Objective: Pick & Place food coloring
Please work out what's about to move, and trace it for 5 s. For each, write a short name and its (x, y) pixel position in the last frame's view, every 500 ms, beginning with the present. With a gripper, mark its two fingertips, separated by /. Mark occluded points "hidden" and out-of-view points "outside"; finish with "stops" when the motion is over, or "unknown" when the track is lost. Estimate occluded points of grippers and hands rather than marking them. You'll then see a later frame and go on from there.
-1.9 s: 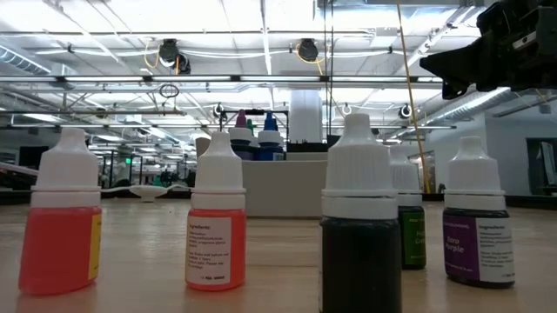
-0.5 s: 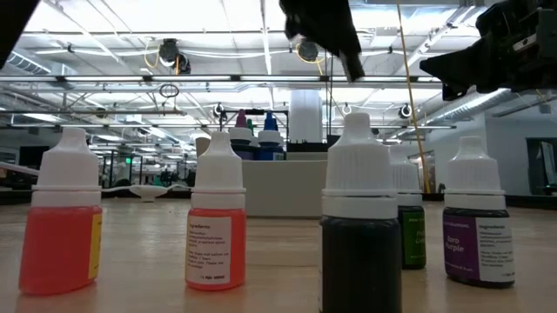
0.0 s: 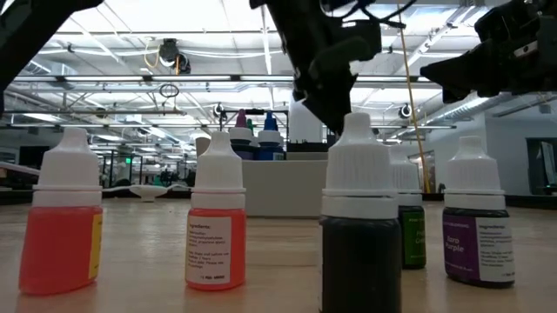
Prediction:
robot's left gripper: (348, 139)/(351, 138) (344, 171)/(346, 172) (345, 174)/(347, 175) (354, 170)/(359, 172) (288, 50)/(289, 46) (193, 34)/(193, 34) (169, 66)/(169, 65) (161, 92)/(161, 91) (162, 92)/(160, 91) (164, 83)/(162, 81) (165, 79)/(163, 76)
robot's right gripper: (425, 75)/(425, 75) (425, 75)/(425, 75) (425, 75)/(425, 75) (425, 75)/(425, 75) (425, 75)/(425, 75) (425, 78)/(425, 78) (425, 78)/(425, 79) (427, 89)/(427, 89) (425, 89)/(425, 89) (413, 27)/(413, 27) outside

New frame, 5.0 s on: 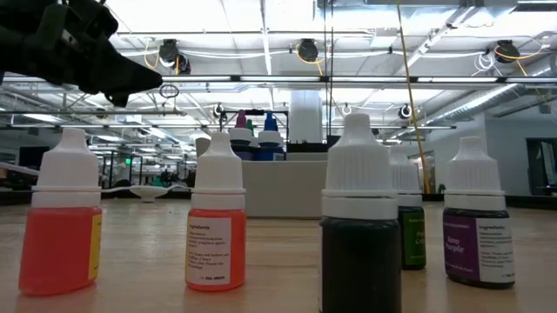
purple-label food coloring bottle: (476, 215) (476, 215) (476, 215) (476, 215) (476, 215) (475, 215) (464, 179) (446, 117) (428, 55) (414, 85) (398, 80)
robot's left gripper: (165, 79)/(163, 76) (165, 80)/(163, 78) (165, 80)/(163, 78) (165, 80)/(163, 77) (165, 79)/(163, 77) (165, 79)/(163, 77) (165, 79)/(163, 77) (165, 79)/(163, 76) (165, 79)/(163, 77) (167, 67)/(165, 64) (169, 34)/(167, 32)
robot's right gripper: outside (481, 12)/(481, 12) outside (515, 77)/(443, 108) (509, 140)/(446, 153) (486, 157)/(430, 168) (487, 152)/(469, 158) outside (419, 35)/(415, 41) (407, 68)/(405, 71) (394, 58)/(393, 60)

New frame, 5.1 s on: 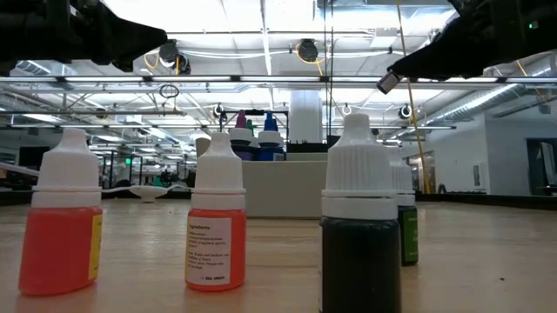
purple-label food coloring bottle: (394, 77) (388, 80) (372, 76) (339, 89) (323, 128) (331, 142) (334, 149) hidden hidden hidden hidden
robot's right gripper: (392, 60)/(391, 62) (388, 60)/(387, 62) (379, 60)/(378, 61) (333, 80)/(333, 81) (319, 130)/(319, 130) (327, 141)/(327, 140) (332, 152)/(332, 151) (331, 151)/(332, 151) (331, 166)/(331, 165) (332, 169)/(332, 167) (329, 140)/(330, 139)

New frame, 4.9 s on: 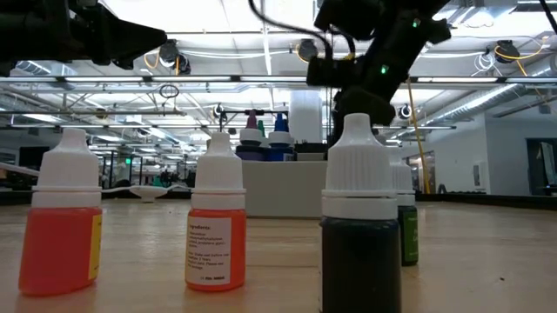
orange bottle with yellow label: (64, 215) (64, 215) (64, 215) (64, 215) (64, 215) (64, 215) (64, 215) (64, 215) (64, 215) (64, 215) (46, 203)
robot's left gripper: (169, 34)/(167, 32) (169, 34)/(167, 32) (169, 34)/(167, 32) (171, 43)/(169, 41) (172, 48)/(171, 46) (189, 51)/(186, 49) outside (145, 106)/outside (130, 184)/outside (129, 223)/outside (129, 223)/(63, 229)
robot's right gripper: (331, 159)/(331, 157) (353, 32)/(350, 36) (424, 40)/(424, 40) (442, 43)/(442, 43) (441, 48)/(441, 48) (441, 49)/(441, 49) (441, 58)/(441, 58) (441, 65)/(441, 65) stops

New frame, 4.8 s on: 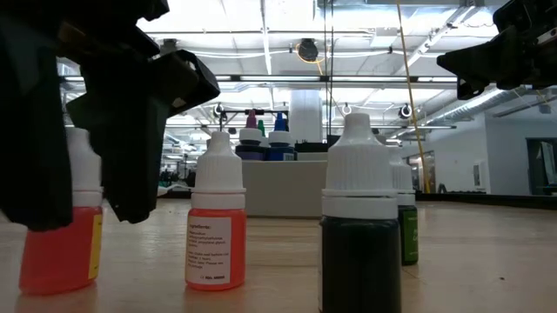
orange bottle with yellow label: (64, 215) (18, 187) (128, 0) (104, 84) (140, 78) hidden hidden hidden hidden hidden hidden
robot's left gripper: (139, 222)/(49, 230) (63, 225)/(7, 227) outside (121, 85)/(112, 79) (156, 81)/(152, 74) (284, 30)/(285, 24) (348, 128)/(351, 126) (350, 147)/(352, 146) (362, 147)/(365, 147) (357, 174)/(360, 175) (356, 173)/(363, 174)

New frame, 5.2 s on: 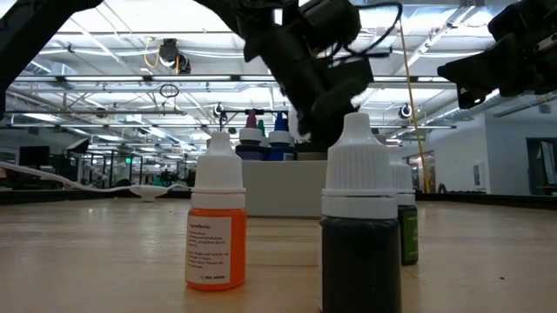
robot's left gripper: (358, 163)/(365, 163) outside (173, 53)/(172, 52) (150, 48)/(150, 48) (147, 56)/(147, 56) (143, 69)/(141, 68) (146, 73)/(145, 73) stops
robot's right gripper: (443, 75)/(443, 75) (442, 76)/(442, 76) (433, 83)/(433, 83) (437, 88)/(437, 88) (437, 85)/(437, 85) (434, 64)/(434, 64) (433, 68)/(433, 68) (421, 36)/(421, 36) outside outside outside

